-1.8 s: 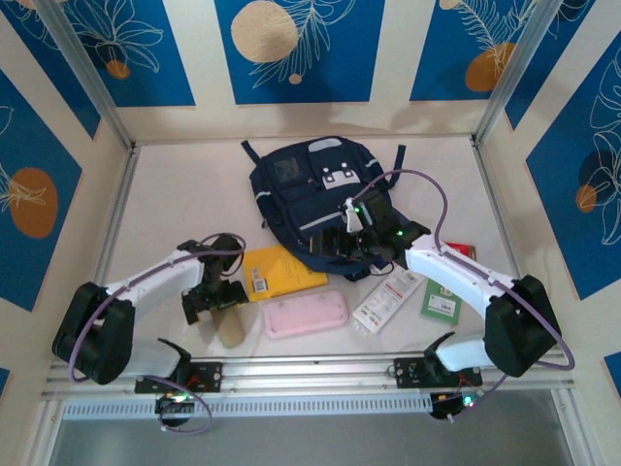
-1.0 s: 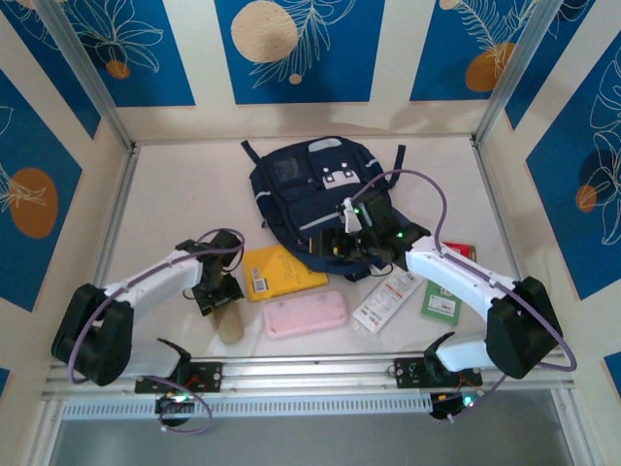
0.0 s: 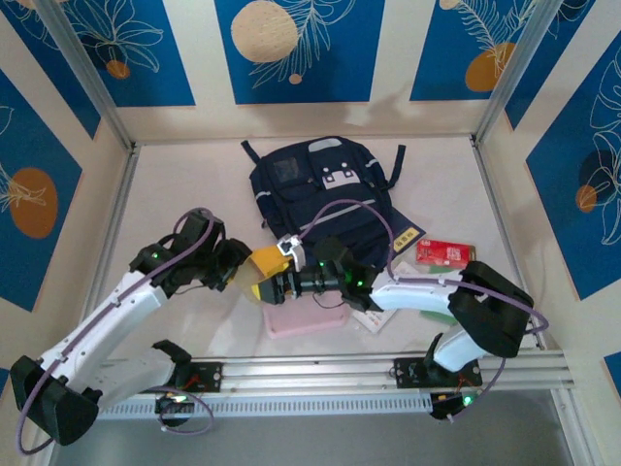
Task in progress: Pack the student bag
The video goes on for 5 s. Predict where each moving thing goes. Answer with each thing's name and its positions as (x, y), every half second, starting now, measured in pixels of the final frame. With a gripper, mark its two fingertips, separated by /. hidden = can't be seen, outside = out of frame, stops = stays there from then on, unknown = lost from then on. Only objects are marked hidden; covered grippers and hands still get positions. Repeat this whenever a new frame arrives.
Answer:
navy backpack: (323, 205) (323, 205) (323, 205) (323, 205) (324, 204) (324, 203) (321, 201) (305, 194) (288, 197) (286, 208) (287, 212)
tan cylindrical tube: (248, 278) (251, 278) (304, 256) (357, 236) (375, 235) (392, 234) (406, 233) (403, 234) (394, 233) (372, 221) (318, 211)
robot's left gripper: (235, 273)/(247, 257) (237, 275)/(249, 258) (241, 256)/(266, 239) (289, 199)/(314, 205) (332, 203)/(354, 226) (332, 211)/(352, 234) (345, 224)/(346, 224) (315, 164)/(316, 164) (281, 158)/(281, 158) (280, 169)/(280, 169) (284, 173)/(284, 173)
robot's right gripper: (254, 288)/(268, 275) (244, 283)/(253, 277) (266, 268)/(274, 265) (364, 241)/(374, 241) (400, 235)/(411, 239) (402, 238)/(412, 242) (399, 240)/(408, 245) (396, 239)/(405, 244) (389, 241)/(398, 245) (371, 224)/(379, 226) (310, 216)/(318, 219)

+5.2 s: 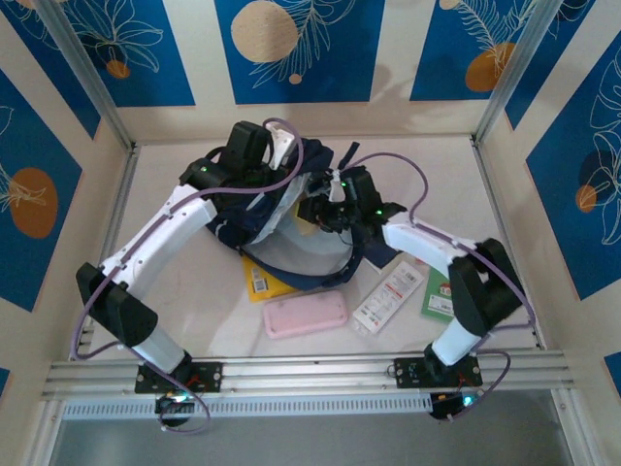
navy backpack: (286, 213) (281, 208) (268, 197) (251, 198) (244, 203) (244, 210) stops
pink pencil case: (306, 314) (306, 314) (306, 314) (306, 314) (306, 314) (306, 314) (306, 314) (306, 314) (310, 303) (316, 289) (321, 293)
robot's left gripper: (283, 172)/(283, 172) (275, 167)/(275, 167) (265, 157)/(265, 157) (238, 157)/(238, 157) (233, 160)/(233, 160) (262, 188)/(270, 188) (274, 238)/(295, 241) (275, 288)/(296, 294) (287, 289)/(306, 295) (298, 291)/(317, 296) (307, 285)/(338, 297)
robot's right gripper: (296, 213)/(304, 217) (248, 198)/(258, 204) (214, 190)/(233, 199) (226, 194)/(252, 198) (248, 193)/(275, 197) (312, 201)/(346, 194) (323, 279)/(342, 273) (327, 335)/(331, 333) (329, 315)/(334, 314) (340, 288)/(357, 291) (358, 265)/(381, 273)

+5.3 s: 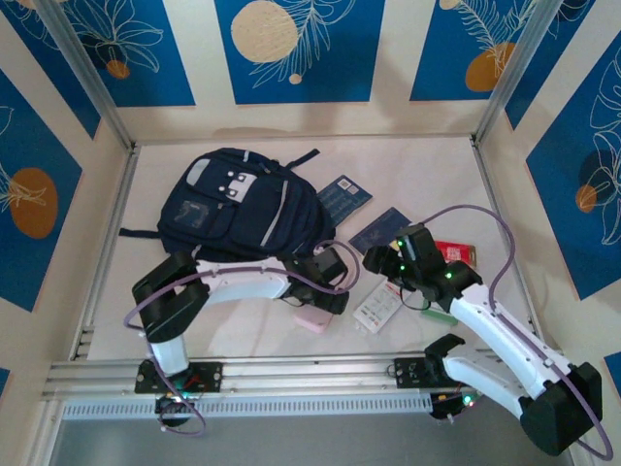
pink pencil case: (324, 295) (327, 294) (325, 294) (319, 287) (315, 284) (315, 290) (317, 294) (328, 291) (343, 283) (359, 275) (360, 273)
robot's left gripper: (306, 290)/(338, 302) (309, 290)/(341, 302) (310, 291)/(339, 302) (306, 279)/(334, 293) (296, 275)/(318, 300) (303, 283)/(316, 316) (302, 284)/(313, 318) (303, 281)/(315, 319) (294, 248)/(317, 281) (275, 201)/(308, 215) (267, 208)/(299, 217)
robot's right gripper: (370, 259)/(392, 269) (375, 259)/(396, 270) (375, 259)/(395, 270) (376, 257)/(395, 268) (353, 252)/(366, 262) (335, 274)/(342, 279) (328, 285)/(334, 290) (334, 287)/(338, 289) (361, 274)/(366, 278) (373, 271)/(380, 275) (374, 270)/(381, 274)

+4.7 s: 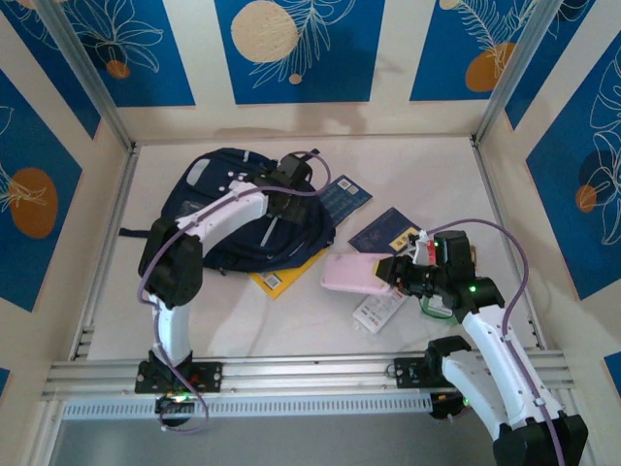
navy backpack: (244, 212) (244, 212) (244, 212) (246, 215) (253, 222) (255, 218) (257, 220) (250, 212) (242, 210) (234, 210) (234, 221)
pink pencil case: (360, 274) (360, 273) (362, 267) (354, 254) (326, 245) (288, 224) hidden hidden hidden hidden hidden
robot's left gripper: (263, 200)/(295, 211) (270, 212)/(301, 222) (288, 216)/(288, 216) (272, 198)/(272, 198) (254, 189)/(254, 189) (250, 182)/(250, 182) (250, 182)/(250, 182) (248, 175)/(248, 175) (230, 168)/(230, 168) (232, 172)/(232, 172) (259, 192)/(275, 192)
robot's right gripper: (374, 269)/(380, 273) (374, 269)/(381, 273) (378, 268)/(384, 272) (376, 248)/(381, 253) (343, 241)/(349, 245) (302, 219)/(308, 223) (253, 193)/(261, 199) (223, 200)/(243, 210) (233, 196)/(260, 203) (292, 213)/(317, 215) (382, 270)/(403, 286)

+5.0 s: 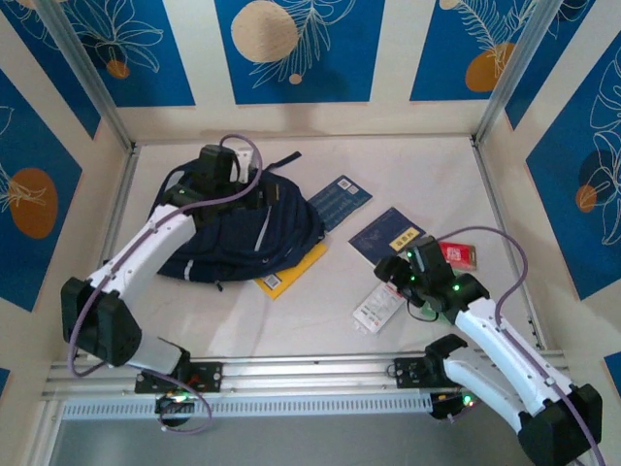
white stationery packet: (387, 298) (387, 298) (386, 297) (385, 295) (386, 291) (386, 285) (366, 269) (336, 253) (333, 250) (327, 239) (319, 226)
robot's left gripper: (258, 192)/(275, 192) (346, 263)/(360, 268) (364, 289)/(376, 292) (363, 294)/(370, 295) (364, 294)/(369, 295) (358, 295)/(368, 295) (323, 251)/(340, 253) (321, 249)/(330, 249) (334, 240)/(333, 239) (327, 225)/(327, 225) (319, 217)/(319, 217)
robot's right gripper: (381, 269)/(402, 285) (386, 286)/(405, 307) (386, 290)/(402, 311) (388, 291)/(398, 306) (387, 283)/(392, 291) (392, 287)/(392, 288) (374, 271)/(374, 272) (340, 254)/(340, 254) (340, 253)/(340, 253) (350, 248)/(357, 246) (342, 244)/(346, 249)

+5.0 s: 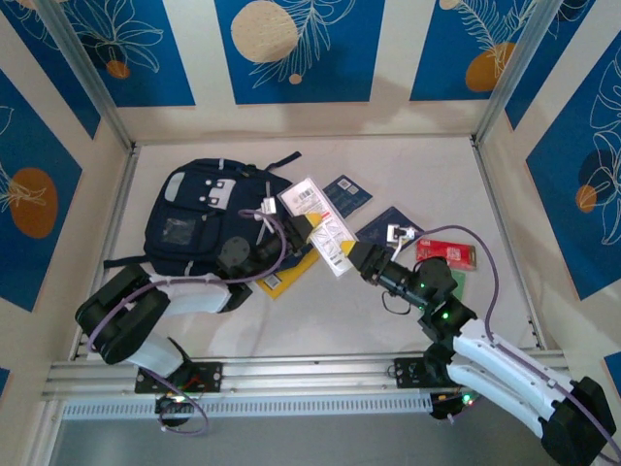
navy backpack: (231, 220) (231, 220) (231, 220) (231, 220) (231, 220) (231, 220) (230, 219) (239, 230) (247, 239) stops
white stationery packet: (319, 226) (319, 226) (341, 233) (347, 240) (353, 247) (355, 249) (356, 249) (350, 247) (321, 248) (283, 232) (260, 214)
robot's left gripper: (320, 217)/(320, 217) (319, 217)/(319, 217) (317, 225)/(319, 219) (287, 193)/(313, 192) (260, 210)/(291, 215) (261, 214)/(285, 219) (275, 216)/(275, 216) (261, 209)/(261, 209) (253, 211)/(253, 211) (249, 210)/(249, 210) (254, 207)/(254, 207)
robot's right gripper: (342, 243)/(346, 249) (346, 239)/(347, 240) (365, 244)/(366, 245) (378, 253)/(379, 254) (376, 254)/(377, 255) (374, 256)/(375, 257) (376, 255)/(377, 256) (371, 253)/(371, 254) (340, 254)/(341, 255) (301, 232)/(302, 233) (260, 214)/(261, 215)

